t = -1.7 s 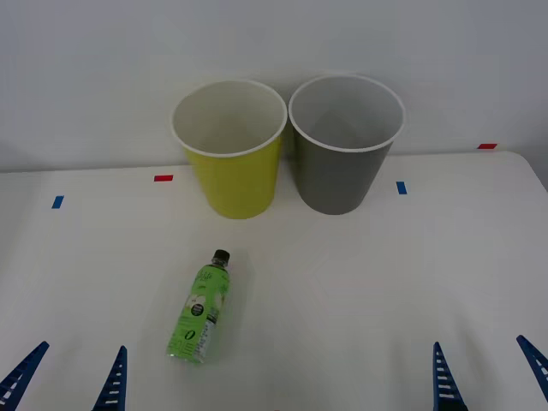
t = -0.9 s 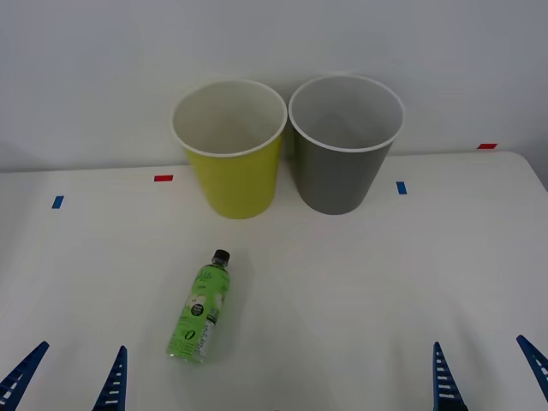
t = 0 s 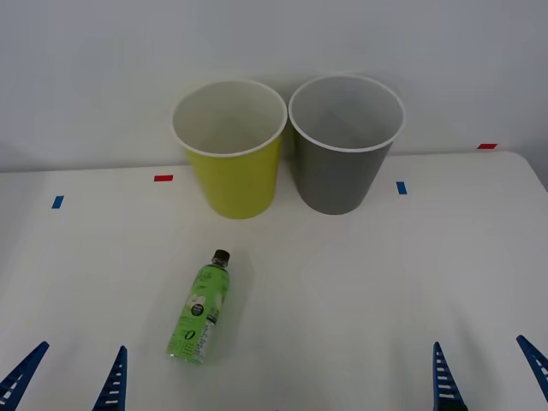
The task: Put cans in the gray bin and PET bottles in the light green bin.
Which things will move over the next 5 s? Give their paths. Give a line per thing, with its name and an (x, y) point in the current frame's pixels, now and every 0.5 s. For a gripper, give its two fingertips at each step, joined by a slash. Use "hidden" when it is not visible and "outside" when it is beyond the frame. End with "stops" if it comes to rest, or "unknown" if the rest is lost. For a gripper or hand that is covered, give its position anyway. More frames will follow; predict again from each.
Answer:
robot's left gripper: (120, 351)/(48, 346) (125, 356)/(55, 350) (140, 359)/(74, 344) (146, 343)/(85, 319) (153, 330)/(98, 305) (167, 315)/(114, 295) (174, 310)/(121, 296) (190, 302)/(136, 289) (206, 298)/(150, 288) (230, 297)/(175, 285) (240, 293)/(185, 281)

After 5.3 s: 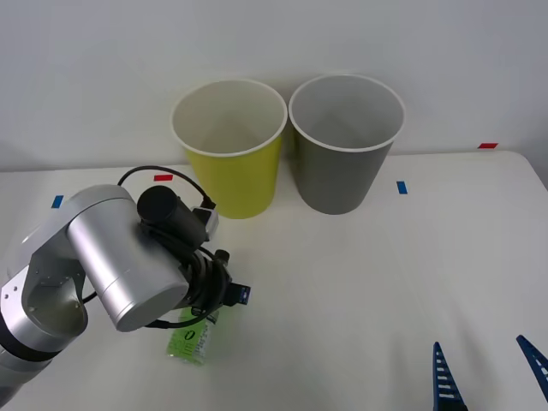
green PET bottle with black cap: (200, 309) (200, 309) (200, 309) (200, 309) (200, 309) (199, 309) (197, 308) (194, 301) (189, 285) (184, 259) (179, 232)
robot's left gripper: (236, 297)/(181, 284) (248, 299)/(194, 287) (240, 298)/(188, 286) (241, 301)/(189, 289) (234, 307)/(184, 294) (228, 308)/(183, 294) (211, 303)/(202, 300) (210, 300)/(203, 297) (200, 277)/(193, 274) (200, 247)/(193, 243) (199, 222)/(191, 218)

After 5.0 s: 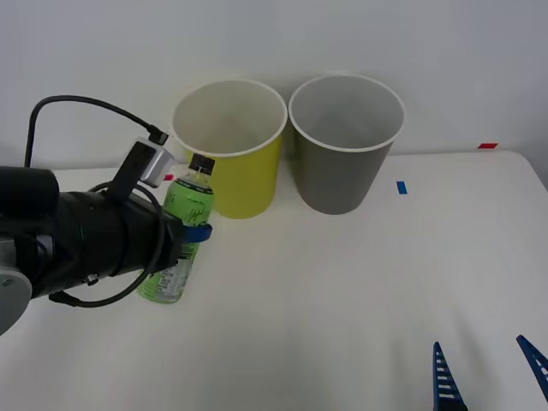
green PET bottle with black cap: (179, 232) (155, 175) (131, 117) (156, 78) (180, 40) (207, 28) (236, 33) (236, 31) (235, 32) (244, 161) (242, 164)
robot's left gripper: (199, 222)/(191, 218) (179, 181)/(171, 176) (153, 110)/(144, 106) (166, 25)/(156, 22) (193, 10)/(183, 6) (220, 9)/(210, 6) (254, 19)/(245, 16) (250, 17)/(241, 14) (254, 17)/(235, 12) (272, 25)/(208, 7) (265, 25)/(203, 8)

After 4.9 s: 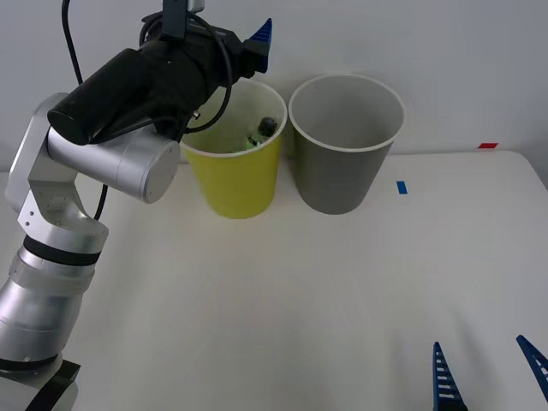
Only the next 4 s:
robot's left gripper: (266, 25)/(203, 8) (260, 32)/(196, 17) (208, 67)/(140, 53) (158, 139)/(88, 126) (132, 191)/(61, 184) (124, 248)/(56, 244) (110, 289)/(39, 286) (103, 328)/(30, 329) (99, 359)/(24, 360)

